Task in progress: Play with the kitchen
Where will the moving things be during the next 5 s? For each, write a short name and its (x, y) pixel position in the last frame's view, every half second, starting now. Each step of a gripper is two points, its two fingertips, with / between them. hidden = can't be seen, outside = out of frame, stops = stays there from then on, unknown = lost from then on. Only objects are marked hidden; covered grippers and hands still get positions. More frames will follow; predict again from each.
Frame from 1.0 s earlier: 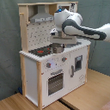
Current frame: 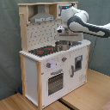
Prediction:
small steel pot: (62, 45) (64, 46) (65, 47) (67, 42) (70, 40) (71, 40) (72, 40) (70, 42) (68, 45) stops
robot gripper: (68, 45)/(70, 45) (70, 46)/(71, 46) (71, 47)/(73, 48) (73, 43)/(74, 43) (75, 41)/(77, 41) (76, 40)/(77, 41) (77, 41)/(78, 41) (75, 43)/(77, 43) (73, 45)/(75, 46) (71, 44)/(76, 45) (68, 43)/(77, 44)

